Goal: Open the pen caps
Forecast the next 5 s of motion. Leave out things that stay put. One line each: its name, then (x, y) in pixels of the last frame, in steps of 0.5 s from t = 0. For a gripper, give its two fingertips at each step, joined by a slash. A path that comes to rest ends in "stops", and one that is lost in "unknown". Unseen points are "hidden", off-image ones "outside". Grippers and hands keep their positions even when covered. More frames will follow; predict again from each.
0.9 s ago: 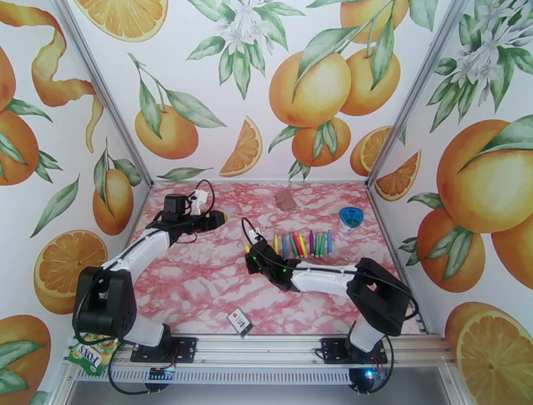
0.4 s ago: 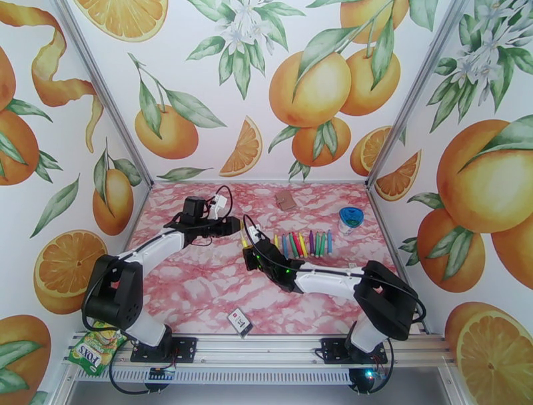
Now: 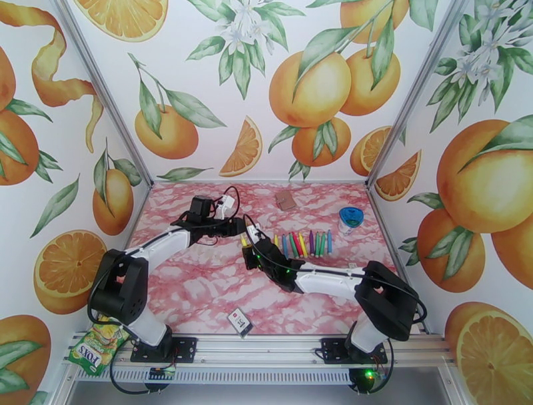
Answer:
left gripper: (248, 224)/(245, 229) (251, 224)/(247, 229) (252, 224)/(248, 229) (252, 224)/(248, 229) (252, 224)/(248, 228) (251, 224)/(249, 227) (251, 223)/(249, 225) (241, 211)/(239, 213) (225, 210)/(223, 212) (209, 220)/(207, 222) (194, 228)/(193, 229)
right gripper: (245, 248)/(248, 247) (246, 248)/(249, 247) (246, 245)/(250, 245) (247, 243)/(252, 243) (248, 243)/(252, 243) (249, 243)/(253, 243) (249, 243)/(253, 243) (249, 250)/(253, 249) (252, 252)/(256, 251) (256, 249)/(260, 248) (259, 248)/(263, 247)

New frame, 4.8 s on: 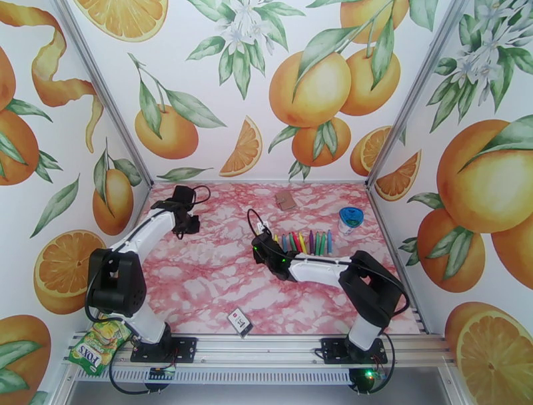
left gripper: (199, 225)/(197, 227) (187, 232)/(186, 234) (175, 239)/(174, 241) (171, 243)/(170, 244) (173, 244)/(171, 246) (174, 245)/(171, 247) (177, 242)/(170, 245) (185, 232)/(174, 235) (193, 221)/(179, 224) (198, 223)/(174, 223) (200, 225)/(170, 223)
right gripper: (258, 247)/(262, 247) (261, 249)/(265, 248) (263, 250)/(267, 249) (264, 250)/(268, 249) (265, 249)/(269, 249) (264, 249)/(270, 248) (265, 247)/(274, 246) (271, 236)/(289, 234) (277, 225)/(303, 222) (307, 226)/(341, 225) (325, 232)/(360, 235)

